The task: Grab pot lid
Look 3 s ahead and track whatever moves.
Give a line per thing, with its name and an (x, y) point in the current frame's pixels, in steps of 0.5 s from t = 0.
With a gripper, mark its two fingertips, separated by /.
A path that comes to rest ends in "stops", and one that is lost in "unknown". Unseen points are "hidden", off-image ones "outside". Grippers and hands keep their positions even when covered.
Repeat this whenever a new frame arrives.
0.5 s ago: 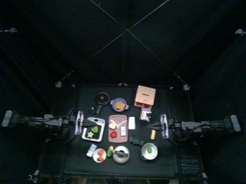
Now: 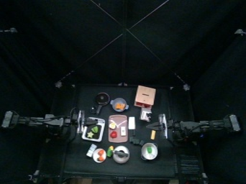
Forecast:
robot's left gripper: (96, 122)/(96, 122) (101, 110)/(101, 110) (103, 99)/(105, 102) (104, 94)/(109, 100) (102, 94)/(106, 100) stops

